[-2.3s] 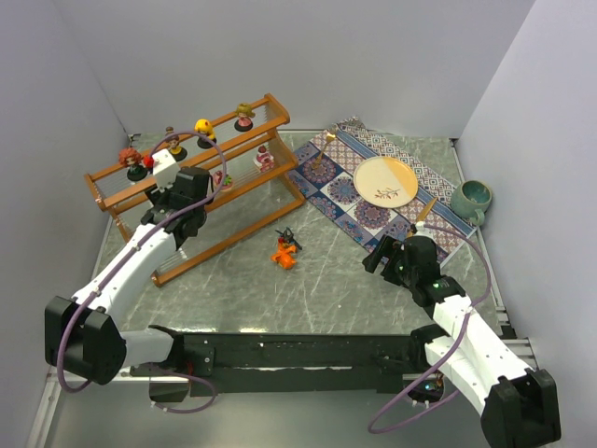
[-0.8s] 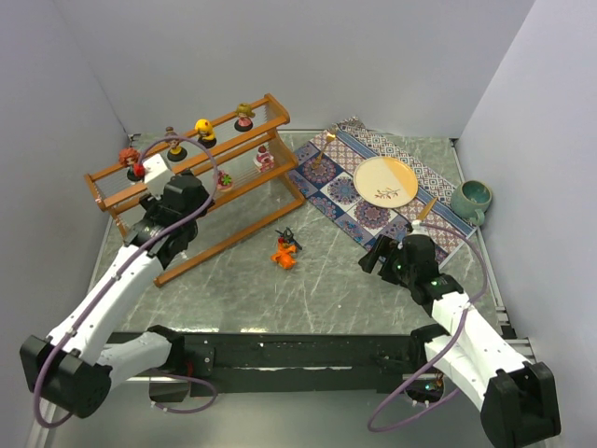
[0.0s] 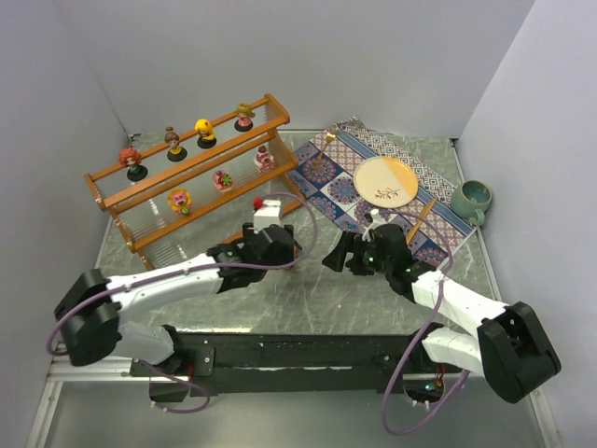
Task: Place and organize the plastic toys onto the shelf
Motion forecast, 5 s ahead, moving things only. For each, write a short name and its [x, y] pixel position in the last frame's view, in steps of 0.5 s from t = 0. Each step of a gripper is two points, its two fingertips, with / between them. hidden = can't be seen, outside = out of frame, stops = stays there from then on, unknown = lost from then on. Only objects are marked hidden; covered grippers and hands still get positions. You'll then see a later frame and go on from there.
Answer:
orange dragon toy: [284, 254] hidden hidden hidden hidden hidden hidden hidden [300, 259] stops
robot's left gripper: [265, 247]/[289, 249] [268, 256]/[287, 263] [267, 254]/[282, 260] [263, 248]/[279, 255] [261, 252]/[275, 259] [267, 250]/[278, 256] [275, 252]/[275, 252] [285, 253]/[285, 253] [290, 267]/[290, 267] [293, 269]/[293, 269] [293, 271]/[293, 271]
robot's right gripper: [323, 261]/[345, 263] [323, 258]/[345, 261] [324, 258]/[346, 260] [324, 258]/[346, 260] [325, 255]/[347, 257] [326, 254]/[348, 256] [326, 256]/[348, 258] [321, 257]/[342, 255] [304, 271]/[324, 258] [296, 273]/[314, 256] [292, 272]/[304, 259]

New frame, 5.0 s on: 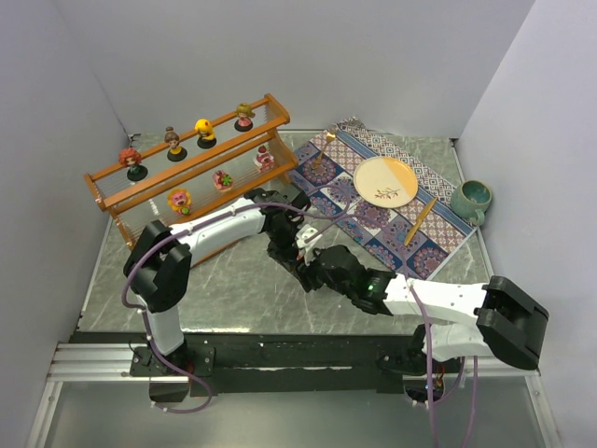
orange dragon toy: [300, 259] hidden [306, 263] [309, 262] [305, 257] hidden hidden [269, 203] [261, 207] [256, 209] [256, 209]
robot's left gripper: [293, 271]/[293, 271] [289, 265]/[294, 266] [263, 252]/[289, 255] [265, 246]/[289, 247] [263, 242]/[288, 242] [234, 223]/[262, 222] [185, 218]/[218, 214] stops
robot's right gripper: [292, 272]/[304, 259] [295, 267]/[306, 257] [302, 268]/[314, 260] [305, 269]/[316, 262] [302, 263]/[313, 257] [294, 217]/[306, 211] [274, 208]/[285, 203] [265, 205]/[276, 200] [253, 212]/[264, 207] [248, 214]/[259, 209] [248, 213]/[259, 208]

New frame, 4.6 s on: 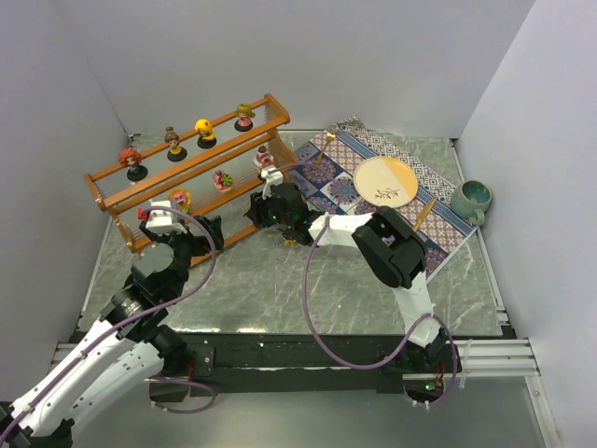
robot's left gripper: [184, 219]/[218, 216] [186, 219]/[220, 217] [187, 220]/[222, 217] [188, 220]/[223, 218] [190, 220]/[224, 218] [191, 220]/[225, 218] [191, 220]/[225, 219] [216, 223]/[248, 225] [270, 232]/[298, 236] [282, 231]/[305, 234] [281, 231]/[301, 234]
robot's right gripper: [248, 214]/[259, 209] [248, 213]/[259, 207] [247, 213]/[260, 207] [244, 214]/[262, 206] [246, 214]/[269, 205] [267, 215]/[293, 216] [285, 240]/[308, 239] [300, 237]/[322, 235] [337, 235]/[359, 237] [344, 241]/[369, 244] [344, 242]/[371, 245]

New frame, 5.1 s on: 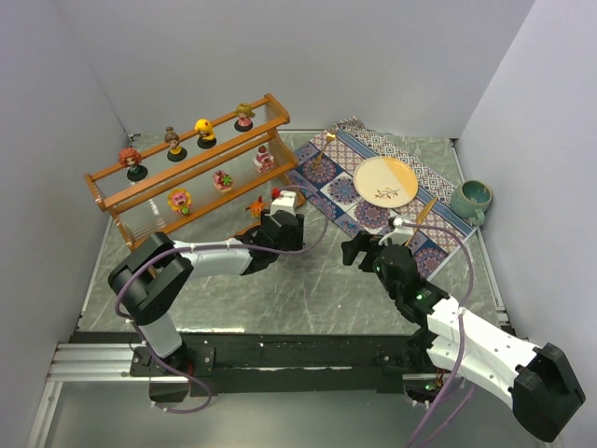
black and yellow spiky toy: hidden hidden hidden hidden hidden [298, 239] [298, 239] [298, 239] [295, 239] [276, 238] hidden
robot's left gripper: [279, 232]/[300, 235] [283, 235]/[299, 239] [284, 239]/[304, 242] [297, 239]/[317, 241] [288, 238]/[309, 241] [287, 229]/[305, 237] [291, 228]/[308, 236] [294, 232]/[306, 238] [292, 235]/[301, 238] [267, 239]/[278, 239] [238, 234]/[249, 231]

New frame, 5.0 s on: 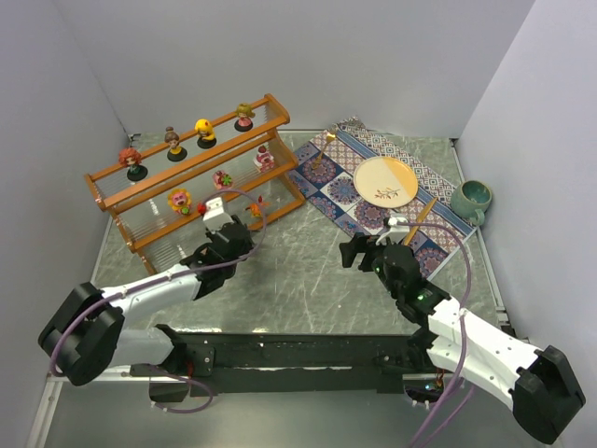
robot's left gripper: [237, 235]/[247, 231] [221, 234]/[230, 229] [217, 231]/[226, 225] [216, 230]/[225, 224] [217, 230]/[226, 225] [217, 231]/[228, 224] [212, 231]/[230, 217] [217, 242]/[242, 226] [209, 247]/[239, 237] [191, 246]/[220, 241] [191, 252]/[219, 249]
robot's right gripper: [341, 244]/[369, 243] [336, 243]/[363, 239] [335, 243]/[362, 239] [335, 242]/[362, 239] [335, 242]/[361, 238] [335, 244]/[361, 240] [335, 244]/[361, 240] [337, 243]/[364, 240] [359, 237]/[388, 240] [388, 235]/[419, 242] [401, 240]/[432, 250]

